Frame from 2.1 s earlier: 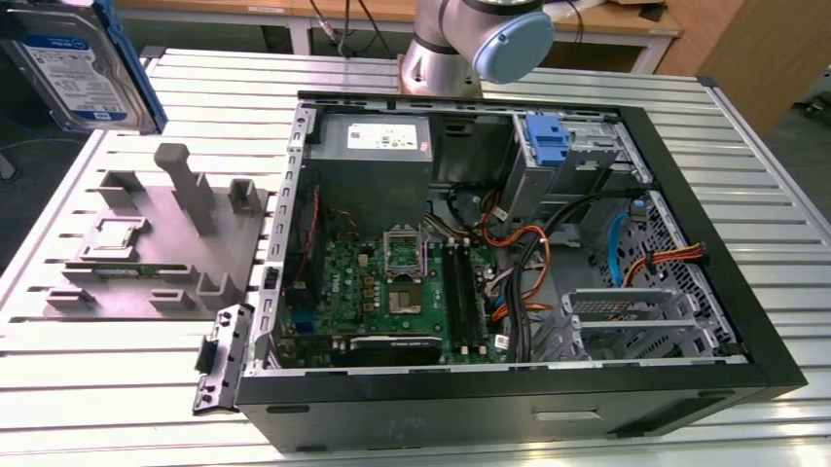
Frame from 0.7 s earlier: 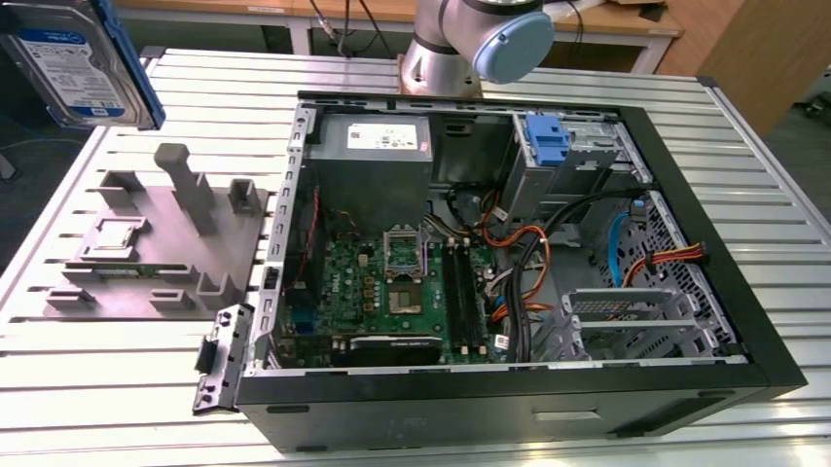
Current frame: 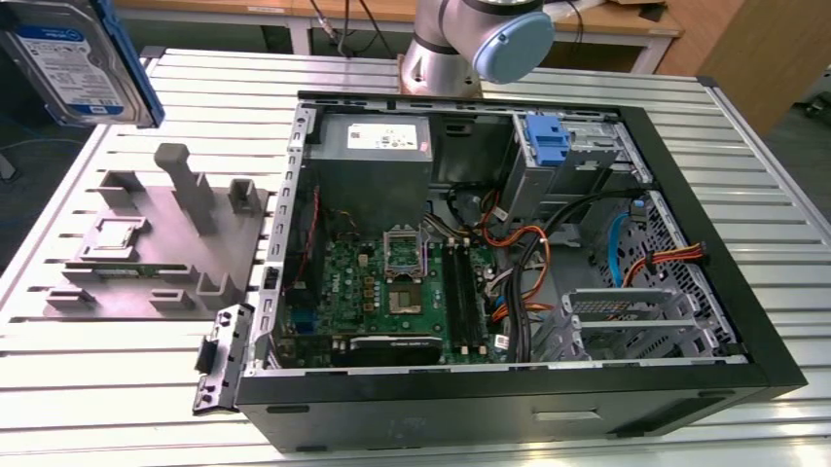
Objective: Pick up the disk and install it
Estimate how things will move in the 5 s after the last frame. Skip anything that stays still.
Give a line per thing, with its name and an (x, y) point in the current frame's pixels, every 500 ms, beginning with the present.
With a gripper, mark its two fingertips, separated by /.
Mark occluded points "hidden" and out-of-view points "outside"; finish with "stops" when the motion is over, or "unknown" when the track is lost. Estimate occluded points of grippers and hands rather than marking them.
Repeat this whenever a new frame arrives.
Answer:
hard disk in blue caddy: (75, 60) (75, 58) (74, 57) (73, 55) (72, 53) (71, 51) (70, 49) (69, 47) (68, 44) stops
gripper: (23, 12)/(8, 28) (22, 10)/(7, 26) (20, 8)/(5, 24) (19, 6)/(3, 22) (17, 3)/(2, 19) (16, 1)/(0, 17) outside outside outside outside outside

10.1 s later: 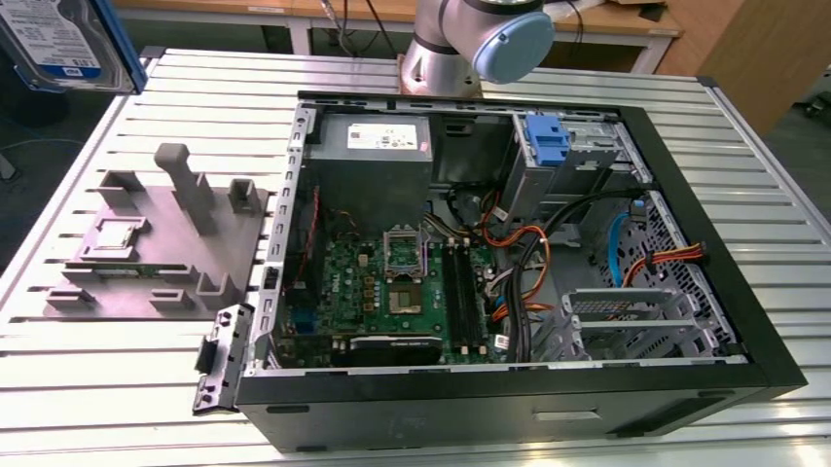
hard disk in blue caddy: (57, 21) (57, 22) (56, 23) (56, 23) (55, 21) (53, 16) (50, 12) (48, 8) stops

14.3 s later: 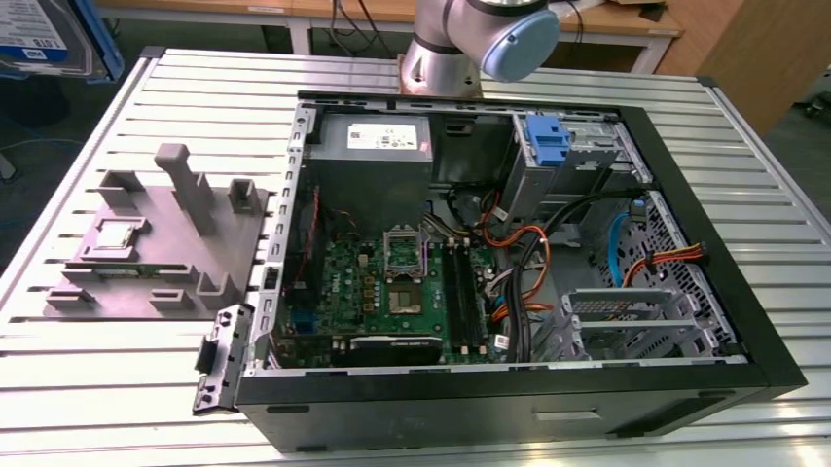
hard disk in blue caddy: (34, 8) (36, 8) (39, 8) (42, 9) (44, 9) (47, 9) (49, 9) (51, 9) (55, 9) stops

